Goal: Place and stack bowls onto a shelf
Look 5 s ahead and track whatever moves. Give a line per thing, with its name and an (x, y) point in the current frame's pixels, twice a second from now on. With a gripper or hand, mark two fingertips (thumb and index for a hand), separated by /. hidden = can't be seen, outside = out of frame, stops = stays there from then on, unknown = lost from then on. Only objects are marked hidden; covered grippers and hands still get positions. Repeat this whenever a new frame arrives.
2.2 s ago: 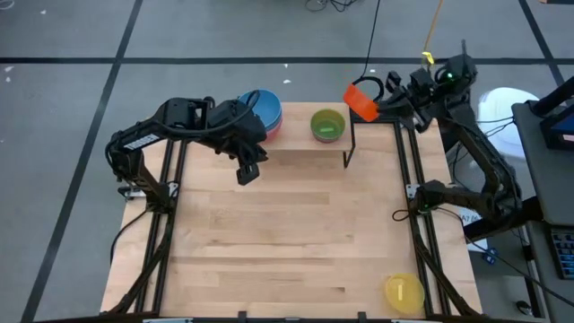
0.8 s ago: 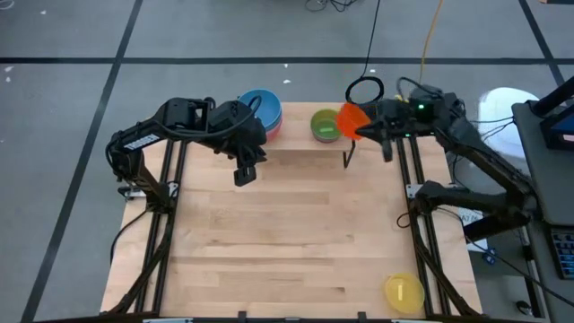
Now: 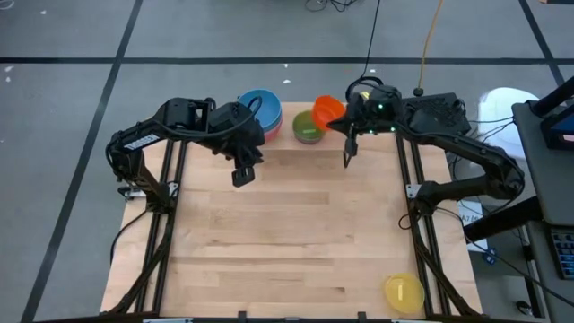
orange bowl: (328, 113) (314, 114) (308, 119) stops
robot's left gripper: (262, 157)/(263, 162) (261, 157)/(262, 162) (260, 158)/(261, 162) (259, 160)/(260, 165) (257, 163)/(257, 167) stops
robot's right gripper: (327, 125)/(327, 125) (315, 125)/(315, 125) (308, 131)/(308, 131) (310, 130)/(310, 130) (315, 133)/(316, 127) (365, 177)/(364, 171) (407, 217)/(405, 212) (407, 246)/(405, 242) (401, 271)/(399, 267) (399, 284)/(397, 279) (393, 280)/(391, 275)

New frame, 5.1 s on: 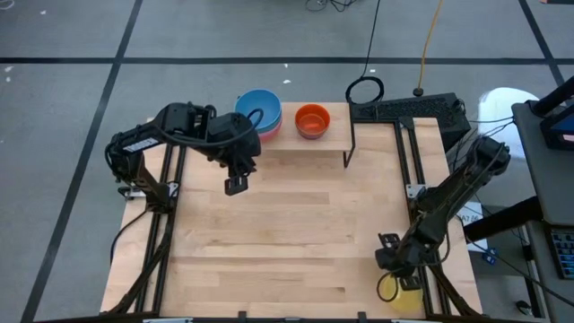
translucent yellow bowl: (403, 293) (401, 291) (375, 258) (350, 218) (326, 144) (320, 114) (319, 115) (318, 117) (318, 118) stops
human hand: outside outside outside outside outside outside (373, 319)/(365, 304) (372, 319)/(369, 307) (372, 321)/(375, 310) stops
robot's left gripper: (255, 167)/(255, 172) (255, 169)/(255, 174) (255, 169)/(255, 174) (249, 166)/(250, 171) (236, 147)/(237, 153) (234, 129)/(235, 134) (230, 117)/(232, 122) stops
robot's right gripper: (392, 280)/(390, 274) (391, 278)/(390, 273) (378, 274)/(378, 274) (352, 204)/(352, 204) (331, 127)/(331, 127) (321, 95)/(321, 95) (319, 101)/(319, 101) (319, 107)/(320, 103) (318, 101)/(319, 92) (317, 95)/(317, 91) (319, 84)/(319, 84)

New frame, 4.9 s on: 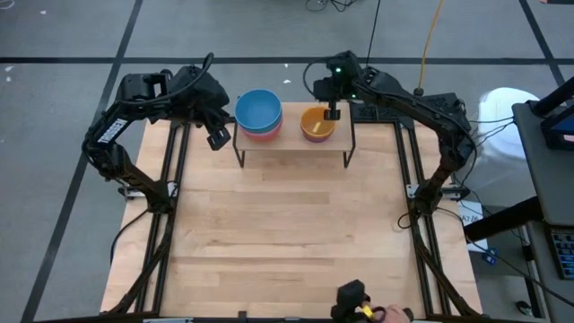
robot's left gripper: (229, 117)/(232, 121) (206, 109)/(208, 113) (145, 106)/(147, 110) (108, 112)/(109, 114) (73, 119)/(74, 121) (49, 135)/(49, 136) (59, 151)/(60, 152) (85, 158)/(86, 159) (112, 161)/(113, 162) (162, 138)/(163, 140) (194, 136)/(195, 137)
robot's right gripper: (317, 89)/(317, 89) (352, 83)/(352, 83) (403, 92)/(403, 92) (441, 103)/(441, 103) (460, 126)/(460, 126) (460, 146)/(460, 146) (461, 156)/(461, 156) (427, 148)/(427, 148) (403, 146)/(403, 146) (382, 147)/(382, 147) (374, 151)/(374, 151)

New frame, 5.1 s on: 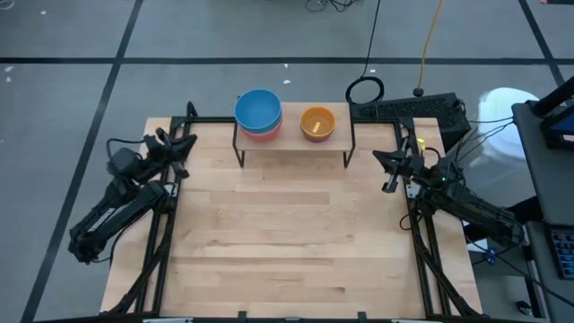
robot's left gripper: (198, 136)/(199, 137) (211, 143)/(211, 144) (215, 148)/(216, 149) stops
robot's right gripper: (374, 152)/(374, 152) (370, 154)/(370, 154) (367, 157)/(367, 157) stops

